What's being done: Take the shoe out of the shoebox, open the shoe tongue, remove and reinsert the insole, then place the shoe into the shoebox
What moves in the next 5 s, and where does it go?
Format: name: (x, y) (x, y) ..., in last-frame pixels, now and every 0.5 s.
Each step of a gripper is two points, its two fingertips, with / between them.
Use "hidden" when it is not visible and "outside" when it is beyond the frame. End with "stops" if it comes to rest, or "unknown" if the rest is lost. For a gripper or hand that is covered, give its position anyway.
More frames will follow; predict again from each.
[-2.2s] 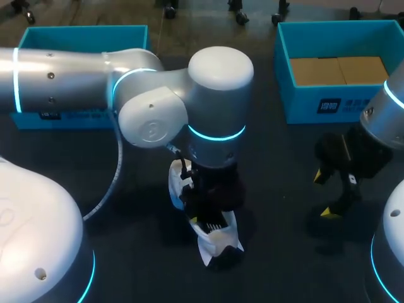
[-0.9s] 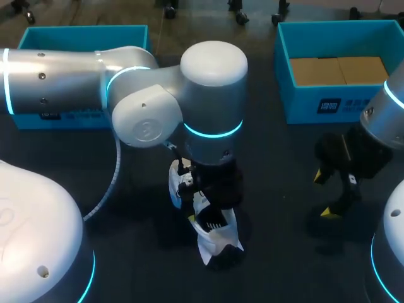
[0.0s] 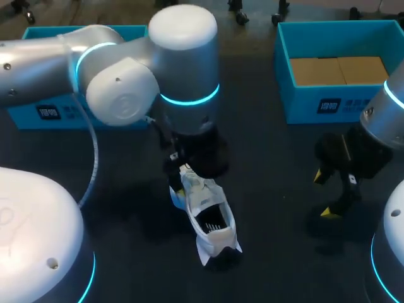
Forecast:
robot's left gripper: (214, 177)/(184, 195) (205, 176)/(184, 186) (204, 187)/(189, 194) (208, 204)/(196, 209) (206, 204)/(193, 210) (213, 200)/(186, 216) (207, 198)/(180, 222) (206, 199)/(197, 232) (199, 205)/(210, 241) (199, 221)/(214, 257) (206, 227)/(220, 261)

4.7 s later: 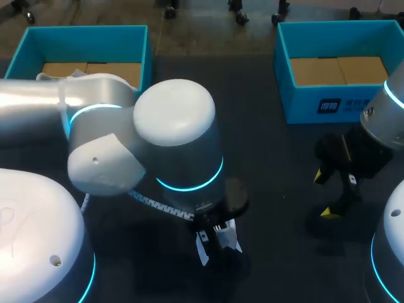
white and beige sneaker: (203, 213) (203, 213) (203, 213) (203, 214) (201, 206) (199, 174) (186, 128) (180, 111) (163, 75) (144, 47) (125, 24)
robot's left gripper: (202, 223)/(216, 258) (210, 232)/(225, 266) (216, 239)/(233, 271) (222, 248)/(233, 267) (226, 252)/(229, 258) (219, 223)/(222, 230) (198, 177)/(199, 183) (187, 162)/(188, 168) (167, 127)/(167, 132) (134, 81)/(133, 86) (123, 68)/(122, 73)

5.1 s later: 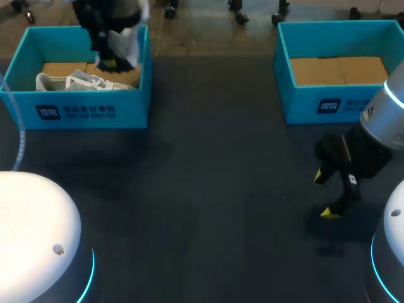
white and beige sneaker: (121, 19) (107, 16) (92, 13) (78, 11) (75, 12) (77, 13) (76, 17) (76, 24) (76, 33) (76, 40) (75, 38)
robot's left gripper: (113, 61)/(112, 66) (77, 40)/(76, 44) (61, 36)/(59, 39) (53, 37)/(49, 41) (39, 34)/(34, 37) (37, 35)/(31, 37) (30, 30)/(24, 31) (28, 27)/(22, 27) (28, 29)/(23, 28) (26, 37)/(21, 36) (25, 34)/(19, 33)

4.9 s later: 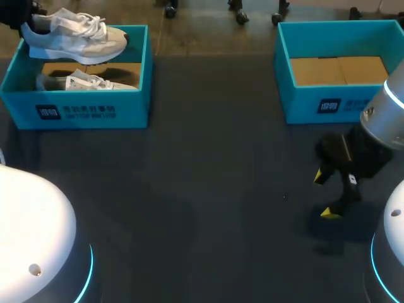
white and beige sneaker: (75, 39) (74, 33) (80, 41) (82, 49) (87, 56) (92, 61) stops
robot's left gripper: (26, 36)/(20, 35) (26, 30)/(21, 29) (33, 38)/(27, 38) (34, 49)/(29, 48) (43, 57)/(38, 56) (51, 63)/(46, 62) (53, 66)/(48, 65) (63, 65)/(43, 64) (63, 49)/(36, 48) (50, 43)/(22, 41) (46, 49)/(17, 46)

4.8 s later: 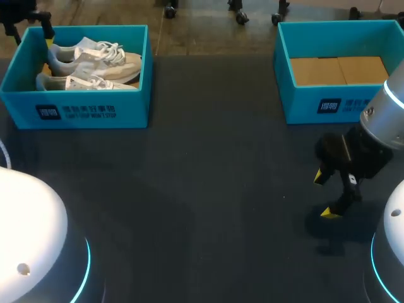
white sneaker with black N logo: (86, 91) (86, 91) (86, 91) (86, 91) (86, 91) (86, 91) (86, 91) (86, 91) (86, 90) (83, 85) (81, 73)
robot's left gripper: (49, 46)/(20, 44) (42, 53)/(12, 48) (45, 62)/(14, 59) (45, 67)/(14, 62) (49, 75)/(19, 72) (52, 82)/(23, 79) (54, 91)/(28, 89) (52, 96)/(34, 95) (44, 96)/(38, 95) (37, 91)/(32, 91) (34, 80)/(28, 80)

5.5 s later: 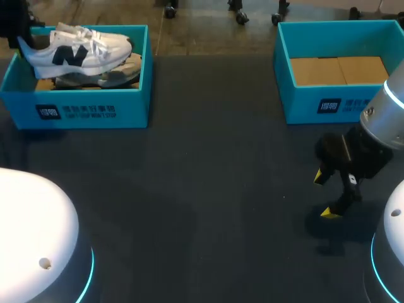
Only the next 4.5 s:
white sneaker with black N logo: (77, 53) (73, 28) (77, 40) (90, 71) (115, 115) (122, 131) (154, 171) (168, 180) (195, 205) (208, 208)
robot's left gripper: (28, 56)/(22, 56) (21, 25)/(16, 25) (27, 45)/(21, 45) (26, 69)/(20, 69) (54, 114)/(47, 114) (55, 126)/(49, 125) (95, 163)/(88, 162) (99, 164)/(93, 163) (134, 188)/(128, 186) (144, 187)/(138, 186)

